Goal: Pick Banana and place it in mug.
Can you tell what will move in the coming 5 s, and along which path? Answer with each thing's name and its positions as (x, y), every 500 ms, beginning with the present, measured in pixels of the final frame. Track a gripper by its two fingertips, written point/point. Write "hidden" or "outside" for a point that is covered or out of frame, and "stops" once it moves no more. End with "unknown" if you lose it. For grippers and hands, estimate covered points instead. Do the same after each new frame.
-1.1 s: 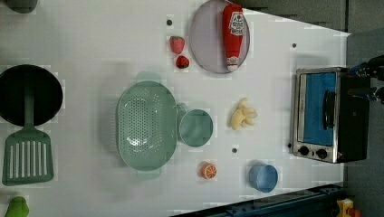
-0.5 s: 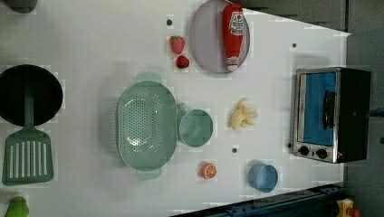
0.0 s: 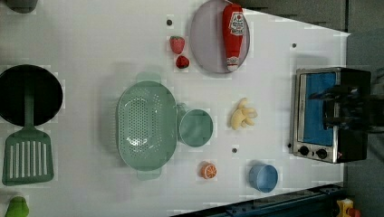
peeled toy banana: (242, 115) (242, 115) (243, 115) (244, 116) (265, 116) (306, 116) (291, 124) (217, 144) (193, 138) (199, 138) (196, 134)
robot gripper: (308, 97)/(324, 120) (259, 107)/(275, 123) (239, 111)/(255, 123) (241, 113)/(251, 120) (262, 113)/(269, 116) (303, 111)/(310, 115) (287, 118)/(295, 123) (214, 137)/(219, 140) (190, 132)/(198, 138) (204, 129)/(221, 148) (263, 117)/(277, 141)

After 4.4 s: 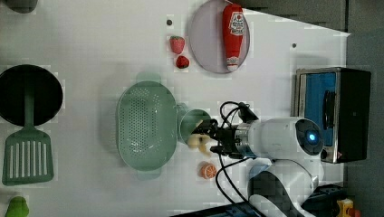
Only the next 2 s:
peeled toy banana: (200, 138) (197, 135) (194, 131) (191, 128) (191, 128)
robot gripper: (192, 132)/(210, 149) (251, 119)/(266, 142) (311, 106)/(322, 135) (363, 98)/(371, 129) (360, 117)/(369, 132)

